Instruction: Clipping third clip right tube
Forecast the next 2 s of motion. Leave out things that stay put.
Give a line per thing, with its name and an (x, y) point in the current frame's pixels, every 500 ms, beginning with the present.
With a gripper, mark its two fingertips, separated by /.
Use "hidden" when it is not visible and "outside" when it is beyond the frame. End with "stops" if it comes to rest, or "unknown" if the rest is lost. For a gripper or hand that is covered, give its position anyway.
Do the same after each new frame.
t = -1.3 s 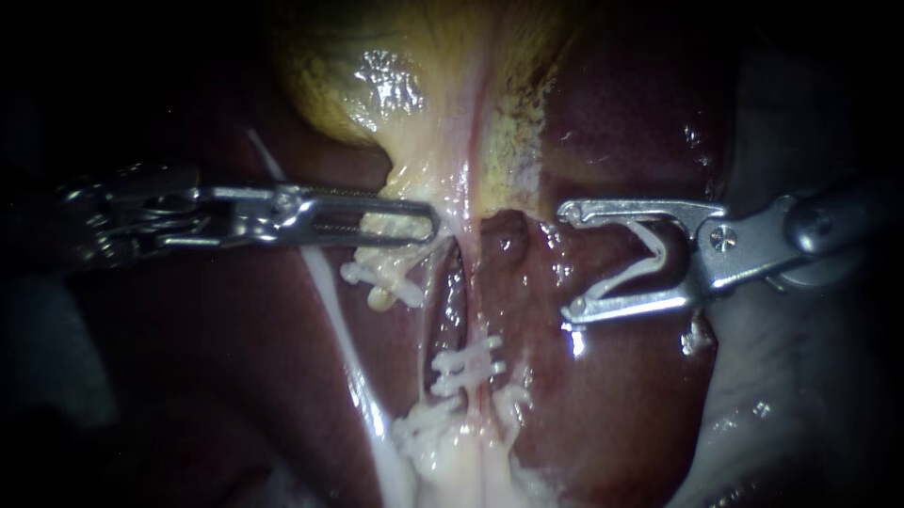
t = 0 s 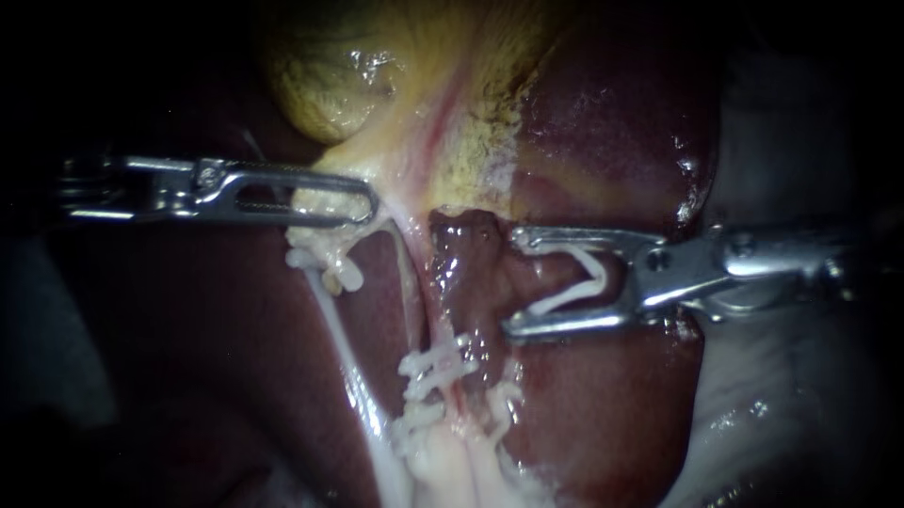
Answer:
white surgical clip: (565, 277) (496, 271) (452, 279) (443, 277) (438, 275)
left gripper: (380, 199)/(376, 210) (383, 210)/(380, 220) (386, 217)/(383, 227) stops
right gripper: (508, 236)/(504, 332) (448, 234)/(438, 313) (411, 247)/(400, 322) (398, 249)/(389, 316) (390, 250)/(383, 313)

